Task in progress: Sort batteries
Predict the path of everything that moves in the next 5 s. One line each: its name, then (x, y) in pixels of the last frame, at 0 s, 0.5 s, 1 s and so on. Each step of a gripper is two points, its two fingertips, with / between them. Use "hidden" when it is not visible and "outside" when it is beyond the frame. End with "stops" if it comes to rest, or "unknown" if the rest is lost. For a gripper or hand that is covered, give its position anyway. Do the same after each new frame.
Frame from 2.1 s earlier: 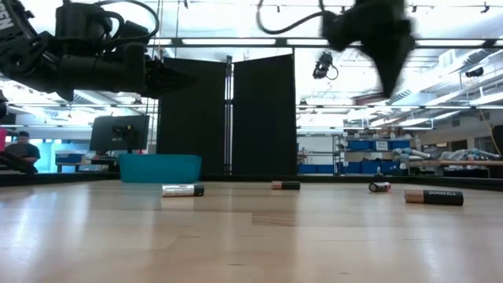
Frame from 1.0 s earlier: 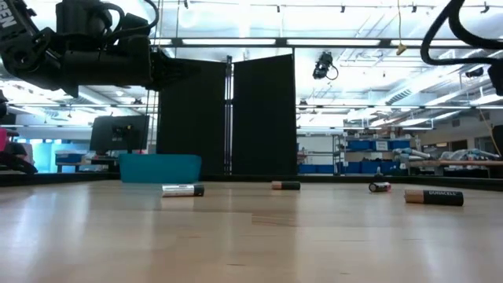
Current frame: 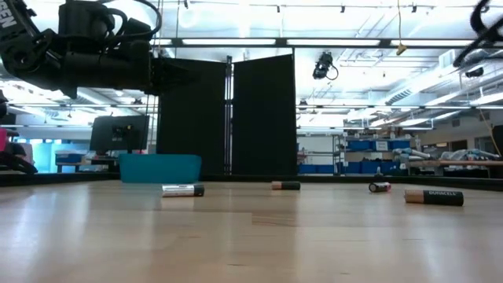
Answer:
black and copper Duracell battery: (434, 197) (434, 197) (434, 197) (429, 196) (413, 193) (395, 191) (389, 191) (375, 186) (323, 142) (270, 39) (269, 30)
robot's left gripper: (200, 76)/(200, 76) (213, 98)/(212, 98) (234, 115)/(234, 115) (253, 128)/(253, 128) (260, 115)/(260, 115) (259, 116)/(259, 116) (258, 118)/(258, 118) (258, 118)/(258, 118) (239, 70)/(238, 70) (242, 26)/(238, 20) (264, 17)/(259, 7)
robot's right gripper: outside outside (416, 156)/(416, 156) (439, 160)/(437, 163) (458, 211)/(454, 209) (426, 185)/(423, 180) (398, 185)/(390, 179) (401, 200)/(398, 198) (326, 159)/(326, 159) (271, 48)/(272, 50) (269, 44)/(270, 46)

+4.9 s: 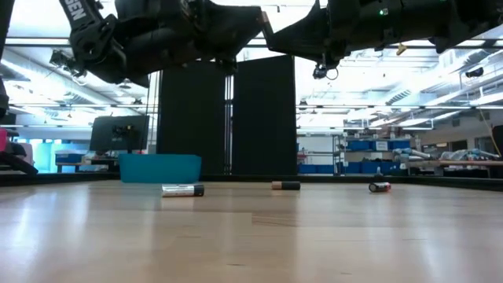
black and copper Duracell battery: (269, 30) (269, 30) (269, 30) (262, 28) (246, 24) (192, 43) (74, 51) hidden hidden hidden hidden
robot's left gripper: (264, 21)/(259, 10) (265, 18)/(260, 8) (270, 14)/(266, 4) (270, 14)/(268, 10) (260, 11)/(259, 7) (213, 35)/(210, 31) (124, 54)/(119, 47) outside outside outside outside
robot's right gripper: (269, 44)/(270, 46) (269, 43)/(270, 45) (269, 43)/(270, 45) (269, 42)/(270, 45) (266, 56)/(272, 62) (272, 100)/(275, 100) (270, 106)/(270, 106) stops

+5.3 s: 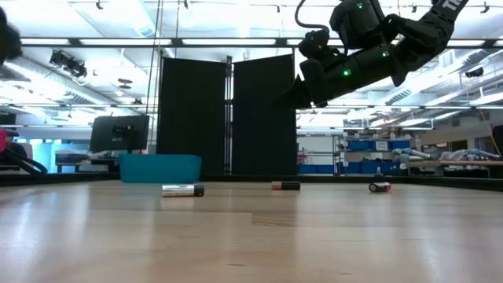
silver and black battery: (183, 190) (183, 190) (183, 190) (183, 190) (184, 190) (189, 191) (204, 186) (222, 112) (243, 94) (259, 85) (267, 88)
robot's left gripper: outside (30, 81)/(29, 81) (137, 102)/(137, 102) (152, 146)/(151, 145) (165, 188)/(158, 185) (177, 200)/(174, 199) (191, 189)/(190, 190) (209, 121)/(207, 118) (235, 98)/(233, 95) (254, 93)/(253, 90) (255, 96)/(254, 93)
robot's right gripper: (269, 106)/(270, 106) (268, 107)/(269, 107) (265, 106)/(265, 106) (264, 91)/(265, 92) (267, 88)/(269, 90) (267, 88)/(269, 90) (286, 106)/(287, 106) (272, 89)/(271, 94) (264, 69)/(265, 85) (266, 77)/(267, 90) (267, 85)/(268, 90)

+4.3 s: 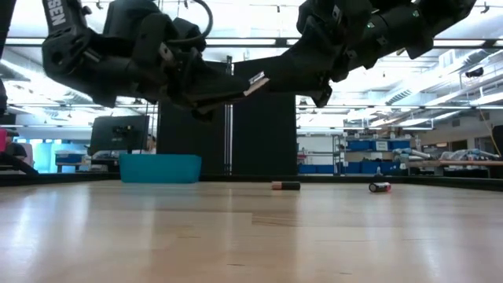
silver and black battery: (256, 83) (264, 87) (272, 90) hidden hidden hidden hidden hidden hidden hidden hidden
robot's left gripper: (248, 90)/(247, 87) (255, 92)/(254, 89) (257, 102)/(255, 95) (257, 109)/(254, 102) (256, 112)/(254, 107) (254, 118)/(252, 114) (254, 119)/(252, 113) (254, 119)/(252, 113) (254, 119)/(253, 114) (254, 119)/(253, 114) (250, 130)/(247, 126)
robot's right gripper: (267, 76)/(267, 91) (267, 81)/(267, 89) (275, 86)/(275, 91) (399, 50)/(396, 60) outside outside outside outside outside outside (380, 126)/(378, 126)

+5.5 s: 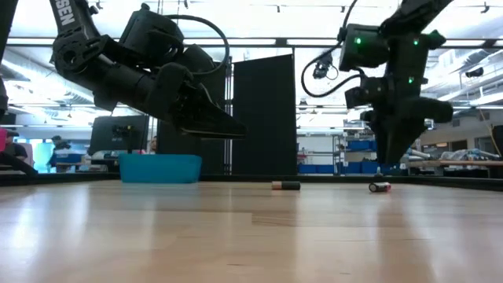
red and black battery: (380, 187) (380, 187) (344, 162) (308, 137) (286, 104) (272, 67) (261, 37) (256, 29) (242, 32) (197, 76) (170, 122)
robot's left gripper: (248, 135)/(245, 130) (248, 135)/(244, 130) (247, 135)/(244, 131) (253, 110)/(250, 103) (245, 53)/(240, 38) (264, 22)/(258, 5) (267, 14)/(265, 9) (269, 12)/(268, 8) (255, 3)/outside (210, 74)/(211, 72) (182, 123)/(184, 122)
robot's right gripper: (392, 166)/(384, 163) (386, 172)/(378, 169) (393, 193)/(384, 190) (360, 175)/(358, 174) (267, 73)/(267, 75) (263, 49)/(262, 52) (263, 48)/(262, 51) (262, 46)/(262, 55) (265, 46)/(267, 56) (276, 69)/(277, 78) (276, 70)/(277, 77)

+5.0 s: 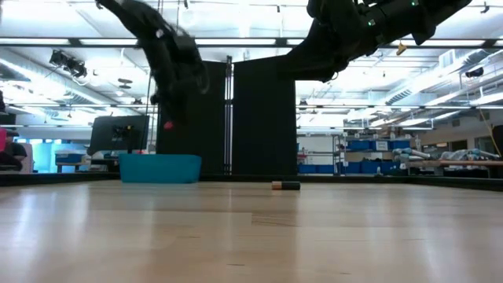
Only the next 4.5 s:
black and copper battery: (286, 186) (286, 186) (286, 186) (286, 186) (286, 186) (286, 186) (286, 186) (285, 186) (284, 186) (233, 88)
robot's left gripper: (182, 123)/(184, 122) (174, 170)/(176, 170) (173, 174)/(175, 175) (177, 170)/(181, 170) (196, 139)/(200, 139) (211, 127)/(215, 125) (216, 102)/(214, 98) (211, 86)/(205, 80) (213, 81)/(208, 75) (228, 60)/(224, 52)
robot's right gripper: (276, 70)/(277, 77) (278, 70)/(278, 77) (278, 69)/(278, 77) (278, 69)/(278, 77) (278, 69)/(278, 77) (275, 87)/(277, 93) (284, 149)/(286, 150) (290, 190)/(292, 188) (290, 189)/(290, 188) (238, 98)/(239, 99)

